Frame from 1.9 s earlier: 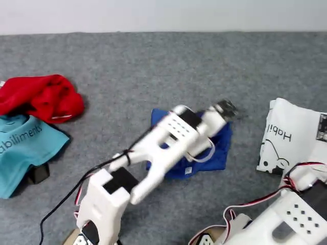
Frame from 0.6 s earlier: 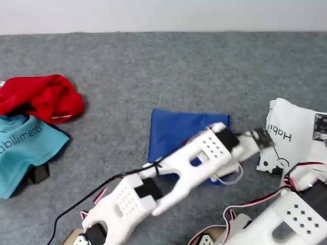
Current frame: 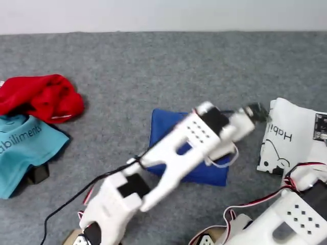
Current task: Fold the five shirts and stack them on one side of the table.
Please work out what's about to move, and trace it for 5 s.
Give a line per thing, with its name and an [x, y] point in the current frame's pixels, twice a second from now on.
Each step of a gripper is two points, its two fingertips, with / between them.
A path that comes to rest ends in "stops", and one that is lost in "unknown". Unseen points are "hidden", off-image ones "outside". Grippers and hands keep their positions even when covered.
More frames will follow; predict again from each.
blue shirt: [189, 146] [189, 146] [189, 146] [189, 146] [189, 146] [189, 146] [193, 138] [199, 125] [198, 123] stops
left gripper: [215, 157]/[207, 147] [145, 120]/[132, 112] [65, 125]/[49, 125] [62, 127]/[46, 127] stops
right gripper: [292, 188]/[301, 192] [254, 166]/[268, 166] [220, 143]/[235, 137] [218, 126]/[233, 121] [217, 122]/[233, 121] [215, 127]/[224, 127] [215, 117]/[219, 116] [214, 99]/[218, 96] [209, 91]/[219, 88] [203, 94]/[221, 99] [197, 107]/[217, 114]

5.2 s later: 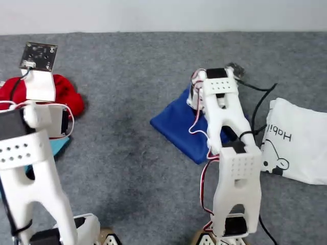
blue shirt: [197, 122] [198, 120] [208, 120] [233, 125] [271, 128] [295, 133] [298, 146] stops
left gripper: [61, 129]/[45, 129] [60, 133]/[43, 133] [59, 135]/[42, 135] [59, 135]/[42, 135] [59, 135]/[42, 135] [59, 135]/[42, 135] [59, 135]/[42, 135] [59, 135]/[42, 135] [59, 135]/[42, 135] [59, 136]/[42, 136] [57, 143]/[38, 139]
right gripper: [195, 112]/[215, 119] [202, 113]/[211, 118] [216, 112]/[220, 114] [240, 110]/[245, 112] [282, 113]/[286, 115] [308, 122]/[312, 124] [321, 139]/[325, 142] [320, 139]/[325, 143] [319, 139]/[326, 145] [314, 141]/[323, 148] [298, 155]/[311, 161]

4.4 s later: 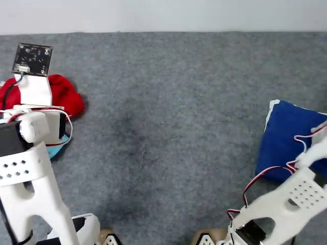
teal printed shirt: [22, 148] [22, 148] [22, 148] [22, 148] [22, 149] [22, 149] [22, 149] [22, 149] [21, 147] [27, 142] [70, 137]
left gripper: [59, 135]/[42, 135] [58, 141]/[39, 139] [57, 148]/[35, 142] [61, 155]/[40, 145] [54, 132]/[46, 128] [59, 125]/[48, 121] [65, 135]/[48, 128] [71, 144]/[48, 135] [62, 135]/[47, 130] [61, 111]/[57, 110] [132, 97]/[128, 95]
right gripper: [318, 139]/[326, 145] [301, 152]/[313, 158] [285, 165]/[300, 171] [278, 170]/[295, 177] [278, 176]/[295, 181] stops

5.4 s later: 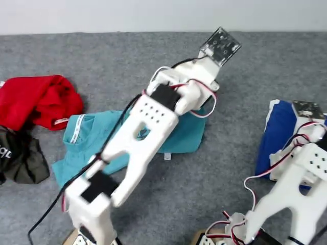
teal printed shirt: [130, 137] [135, 136] [136, 136] [136, 136] [136, 136] [139, 135] [143, 133] [146, 130] [144, 126] [133, 123] [124, 123]
left gripper: [205, 97]/[202, 94] [174, 94]/[162, 86] [119, 126]/[98, 116] [91, 168]/[68, 156] [83, 184]/[62, 173] [86, 177]/[72, 170] [94, 169]/[85, 164] [93, 145]/[88, 142] [77, 108]/[72, 105] [52, 104]/[47, 103] [39, 106]/[34, 105]
right gripper: [278, 179]/[295, 183] [278, 179]/[295, 183] [278, 179]/[295, 183] [269, 187]/[289, 190] [265, 191]/[286, 193] [265, 191]/[286, 193] [265, 191]/[286, 193] [263, 190]/[284, 192] [246, 185]/[267, 185] [184, 171]/[200, 162] [132, 168]/[146, 156]

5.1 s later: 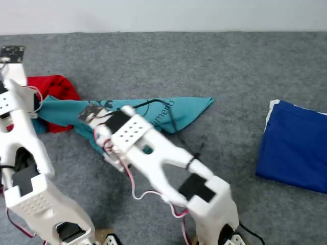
teal printed shirt: [123, 123] [119, 124] [119, 124] [119, 124] [121, 124] [128, 125] [135, 127] [138, 129] [138, 130] [141, 125] [143, 122]
left gripper: [37, 106]/[32, 105] [29, 109]/[25, 108] [29, 109]/[25, 108] [29, 109]/[25, 108] [38, 114]/[33, 112] [58, 124]/[53, 122] [78, 135]/[73, 131] [93, 141]/[77, 129] [99, 167]/[83, 154] [102, 146]/[92, 138] [103, 129]/[94, 123]
right gripper: [122, 168]/[136, 155] [112, 170]/[128, 157] [123, 157]/[136, 145] [134, 154]/[142, 144] [148, 145]/[152, 140] [178, 131]/[182, 126] [209, 116]/[212, 113] [215, 112]/[218, 109] [215, 113]/[218, 110] [214, 116]/[217, 112] [214, 117]/[217, 114]

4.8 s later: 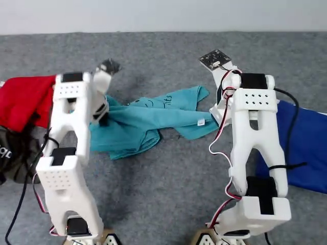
teal printed shirt: [143, 122] [143, 123] [143, 123] [143, 122] [143, 121] [137, 114] [139, 89] [148, 101] [152, 117] [156, 132] [157, 140]
left gripper: [104, 125]/[98, 120] [101, 135]/[89, 126] [101, 150]/[86, 137] [97, 152]/[85, 141] [87, 137]/[81, 132] [71, 84]/[66, 81] [25, 20]/[18, 17] [8, 43]/[0, 41] [35, 57]/[27, 49] [62, 70]/[55, 57] [87, 78]/[81, 63]
right gripper: [214, 117]/[217, 114] [214, 117]/[217, 114] [214, 117]/[217, 114] [215, 116]/[218, 112] [217, 112]/[221, 109] [236, 93]/[240, 90] [257, 59]/[267, 50] [305, 66]/[320, 52] [289, 80]/[301, 68] [273, 93]/[283, 85] [254, 98]/[262, 90]

